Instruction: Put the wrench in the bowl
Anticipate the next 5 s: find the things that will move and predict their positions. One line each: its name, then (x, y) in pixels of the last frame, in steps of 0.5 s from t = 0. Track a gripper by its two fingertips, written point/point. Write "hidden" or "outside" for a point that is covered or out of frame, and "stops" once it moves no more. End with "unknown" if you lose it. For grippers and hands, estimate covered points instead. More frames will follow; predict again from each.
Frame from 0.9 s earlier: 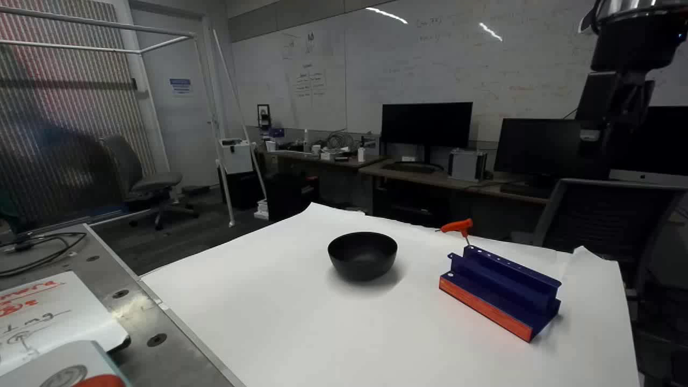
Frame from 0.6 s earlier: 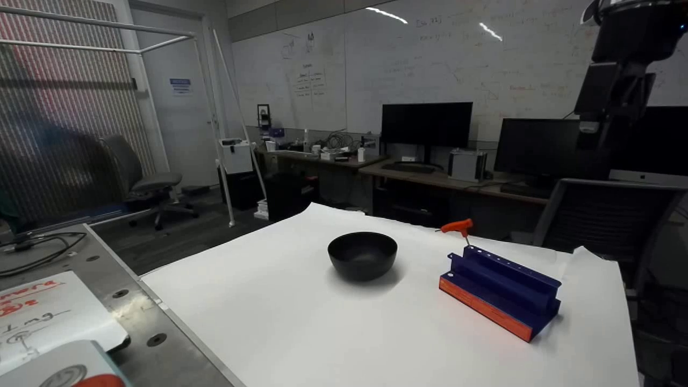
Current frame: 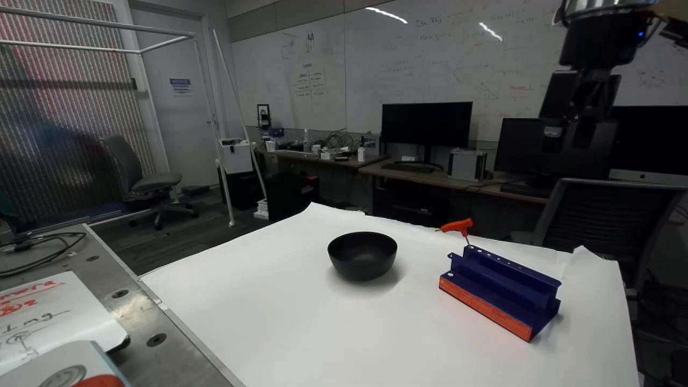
orange T-handle hex wrench: (464, 241) (464, 241) (464, 241) (464, 241) (464, 241) (461, 231) (447, 210) (408, 184) (379, 205) (367, 226) (366, 234)
gripper: (575, 150)/(548, 156) (494, 175)/(463, 187) (470, 199)/(442, 212) (473, 212)/(448, 226) (467, 230)/(454, 237) (466, 227)/(461, 230) (453, 201)/(448, 204) (414, 165)/(407, 166) (384, 197)/(377, 195) (373, 219)/(366, 216) (382, 226)/(360, 217)

